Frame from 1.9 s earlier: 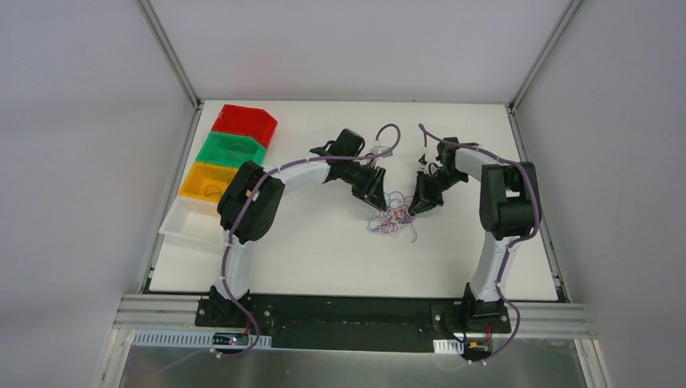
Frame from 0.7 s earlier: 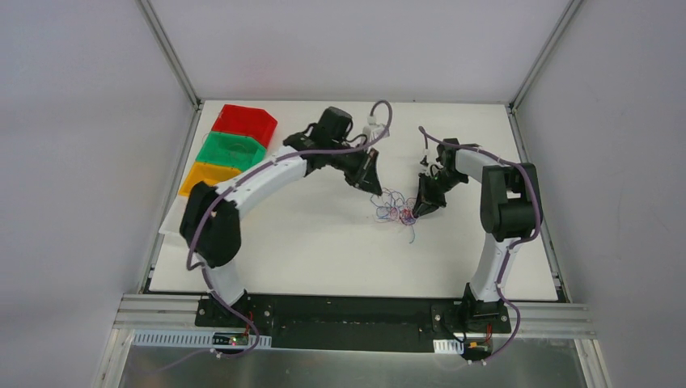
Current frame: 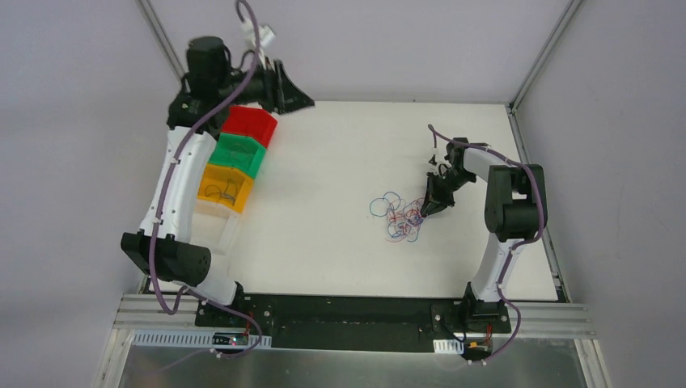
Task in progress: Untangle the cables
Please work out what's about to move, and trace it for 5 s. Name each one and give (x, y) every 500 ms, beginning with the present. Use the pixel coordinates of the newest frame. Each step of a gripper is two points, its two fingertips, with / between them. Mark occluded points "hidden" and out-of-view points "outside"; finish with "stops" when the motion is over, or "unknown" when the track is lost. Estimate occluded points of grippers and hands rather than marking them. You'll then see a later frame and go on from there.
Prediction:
white cable: (402, 220) (399, 220) (400, 221) (401, 218) (403, 215) (412, 204) (415, 203) (418, 209) (413, 207) (395, 210) (394, 211)
red cable: (402, 221) (399, 221) (400, 222) (399, 213) (398, 204) (382, 146) (353, 112) (364, 182) (383, 228) (384, 237) (382, 238)
red cable: (404, 222) (400, 224) (401, 225) (404, 222) (408, 219) (413, 205) (416, 204) (415, 212) (411, 204) (393, 206) (392, 207)
blue cable: (391, 211) (393, 213) (397, 220) (397, 216) (398, 213) (411, 201) (416, 201) (418, 198) (411, 203) (394, 209) (393, 210)
blue cable: (405, 223) (403, 224) (403, 226) (408, 223) (412, 219) (419, 208) (424, 208) (427, 214) (422, 212) (406, 213) (404, 215)
robot's left gripper: (306, 96)/(316, 100) (371, 193)/(380, 206) (391, 213)/(394, 224) (391, 220)/(392, 221) (388, 184)/(388, 185) (353, 74)/(354, 75) (293, 10)/(294, 11) outside (293, 144)/(300, 147) (358, 196)/(369, 206) (370, 194)/(379, 207)
robot's right gripper: (421, 216)/(421, 216) (415, 216)/(415, 216) (414, 217)/(414, 217) (414, 218)/(414, 218) (415, 217)/(416, 217) (422, 214)/(425, 216) (428, 217)/(434, 218) (434, 219)/(434, 219) (430, 208)/(430, 208) (409, 204)/(409, 204) (406, 205)/(406, 205)

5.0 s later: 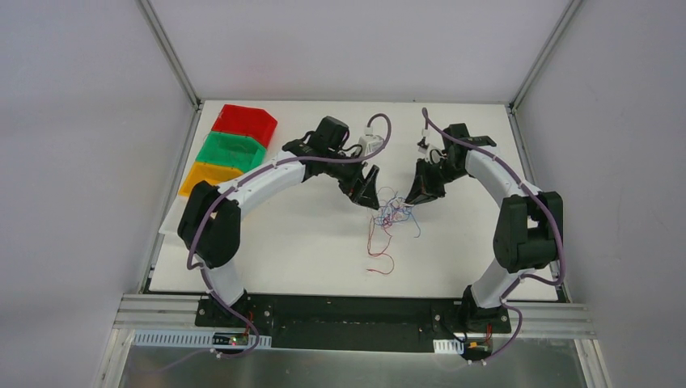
white cable: (394, 211) (389, 213) (363, 153) (336, 97) (304, 64) (334, 122) (328, 191) (307, 228) (302, 232) (304, 227) (297, 234)
red cable: (383, 238) (377, 238) (387, 204) (397, 176) (407, 172) (387, 194) (377, 206) (377, 207) (377, 207) (396, 205) (433, 196)
red cable: (392, 207) (391, 213) (407, 210) (422, 207) (431, 202) (410, 204) (400, 207) (400, 208) (401, 209) (412, 205) (441, 200)
blue cable: (393, 210) (390, 213) (385, 191) (383, 171) (393, 162) (370, 194) (360, 210) (361, 210) (361, 211) (384, 207) (425, 196)
blue cable: (404, 214) (402, 218) (416, 215) (431, 212) (450, 212) (431, 214) (420, 215) (419, 215) (419, 215) (425, 215) (441, 215)
robot's left gripper: (370, 193)/(380, 206) (372, 215)/(373, 224) (368, 162)/(368, 163) (295, 35)/(296, 36) outside (295, 35)/(295, 35) (314, 168)/(314, 169) (281, 235)/(282, 236) (280, 233)/(280, 233) (268, 229)/(269, 230) (239, 254)/(240, 255)
robot's right gripper: (406, 204)/(406, 204) (403, 206)/(403, 206) (420, 211)/(421, 211) (445, 216)/(445, 216) (465, 217)/(465, 217) (452, 210)/(466, 212) (437, 187)/(453, 187) (385, 200)/(396, 199) (346, 198)/(354, 196) (363, 204)/(363, 204) (440, 172)/(440, 172)

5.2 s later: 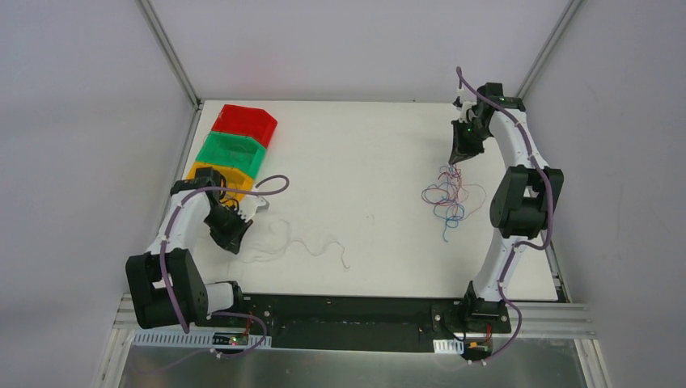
white cable: (289, 242) (303, 234) stops
red cable: (450, 191) (406, 183) (381, 198) (381, 201) (381, 180) (381, 160) (365, 105) (335, 74) (301, 68) (232, 39) (232, 70)
red cable: (458, 199) (416, 193) (375, 219) (375, 222) (377, 216) (387, 208) (393, 201) (422, 216) (425, 223) stops
blue cable: (444, 191) (400, 185) (374, 207) (375, 209) (378, 198) (380, 188) (394, 200) (409, 198) (408, 199) (415, 199) (415, 197)
blue cable: (450, 214) (427, 205) (382, 215) (382, 218) (380, 204) (384, 194) (399, 207) (418, 209) (423, 220) (427, 222) (425, 212)
robot's left gripper: (237, 250)/(238, 251) (288, 170)/(300, 187) (360, 158)/(366, 179) (381, 179)/(381, 180) (378, 151)/(379, 152) (384, 136)/(386, 137) (349, 53)/(350, 53) outside outside outside (201, 17)/(203, 17)
robot's right gripper: (450, 163)/(450, 163) (403, 153)/(403, 153) (382, 174)/(382, 174) (381, 177)/(381, 177) (392, 147)/(412, 145) (362, 159)/(374, 150) (384, 182)/(386, 180) (415, 208)/(420, 204) (432, 222)/(432, 222) (438, 224)/(438, 224) (434, 217)/(434, 217)

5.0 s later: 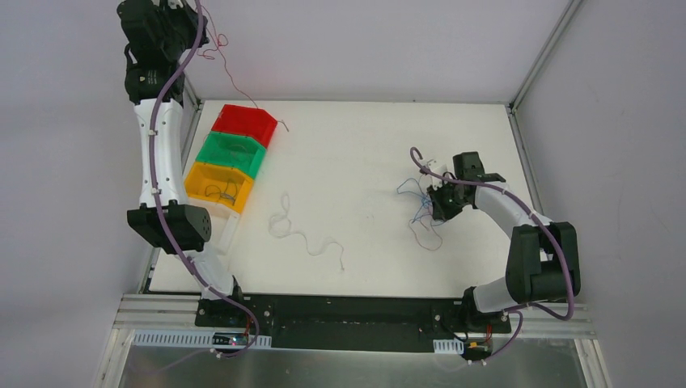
red cable: (232, 70) (227, 75) (232, 99) (242, 121) stops
red cable: (427, 222) (426, 225) (426, 227) (428, 229) (412, 220) (395, 210) (390, 212) (404, 207) (401, 204) (399, 205) (398, 218)
blue cable: (415, 197) (416, 199) (417, 202) (420, 206) (407, 198) (392, 189) (388, 195) (398, 203) (408, 186) (402, 179) (384, 158)
blue cable: (424, 212) (424, 214) (425, 216) (427, 220) (415, 209) (402, 198) (398, 198) (410, 196) stops
robot's left gripper: (202, 17)/(203, 17) (206, 39)/(208, 39) (222, 76)/(224, 76) (237, 111)/(240, 111) (226, 90)/(250, 87) (333, 147)/(346, 159) (368, 168)/(376, 188) (348, 151)/(349, 152) (362, 163)/(372, 177) (391, 190)/(392, 192) (366, 135)/(366, 135)
robot's right gripper: (434, 217)/(434, 217) (434, 219)/(434, 219) (435, 222)/(435, 222) (437, 223)/(437, 223) (423, 199)/(423, 199) (396, 193)/(396, 193) (388, 207)/(388, 207) (411, 201)/(411, 201) (407, 194)/(407, 194) (399, 194)/(400, 194) (413, 199)/(414, 199)

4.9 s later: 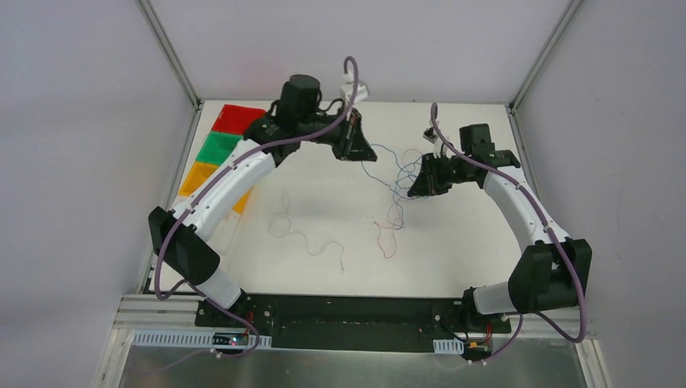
red cable: (396, 214) (403, 227) (405, 228) (416, 229) (415, 227) (416, 228) (416, 230) (412, 229) (401, 228) (383, 226) (379, 217)
blue cable: (391, 169) (366, 127) (307, 102) (203, 79) (199, 141) (207, 179) (210, 189) stops
blue cable: (404, 193) (426, 188) (419, 191) (424, 215) (420, 215) (418, 219) (419, 226) (413, 225) (401, 224) (385, 222) (378, 214)
robot's left gripper: (378, 156)/(378, 157) (322, 79)/(323, 80) (241, 36)/(242, 36) (186, 56)/(187, 55) (184, 118)/(186, 118) (196, 165)/(198, 165) (190, 175)/(191, 175) (193, 178)/(207, 171) (283, 160)/(301, 168) (356, 182)/(370, 188) (389, 194)/(390, 194)
robot's right gripper: (408, 194)/(410, 193) (426, 208)/(428, 208) (439, 221)/(439, 221) (448, 226)/(448, 226) (444, 224)/(444, 224) (441, 223)/(441, 223) (439, 225)/(439, 225) (435, 221)/(435, 221) (408, 212)/(408, 212) (392, 209)/(392, 209) (389, 203)/(390, 203)

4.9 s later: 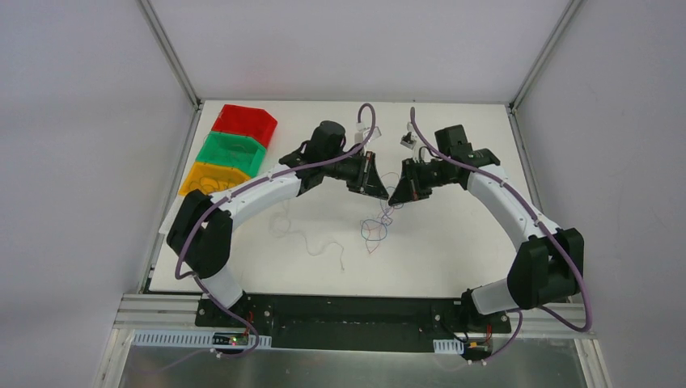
red cable: (378, 217) (379, 223) (344, 210) (321, 200) (313, 195) (322, 219) (344, 222) (348, 223) stops
blue cable: (379, 218) (369, 187) (306, 150) (285, 145) (286, 146) (268, 139) (207, 123) (209, 157) (200, 171) (192, 173) (204, 182)
robot's left gripper: (388, 194)/(389, 195) (372, 163)/(372, 163) (300, 102)/(301, 102) (284, 122)/(285, 122) (284, 117)/(284, 117) (239, 96)/(239, 96) (197, 98)/(198, 98) (200, 131)/(201, 131) (183, 143)/(185, 143) (182, 141)/(183, 141) (215, 170)/(217, 170)
robot's right gripper: (389, 203)/(389, 203) (403, 199)/(405, 199) (421, 207)/(421, 207) (380, 205)/(390, 198) (318, 201)/(330, 181) (321, 200)/(321, 200) (356, 200)/(356, 200) (362, 203)/(362, 203) stops

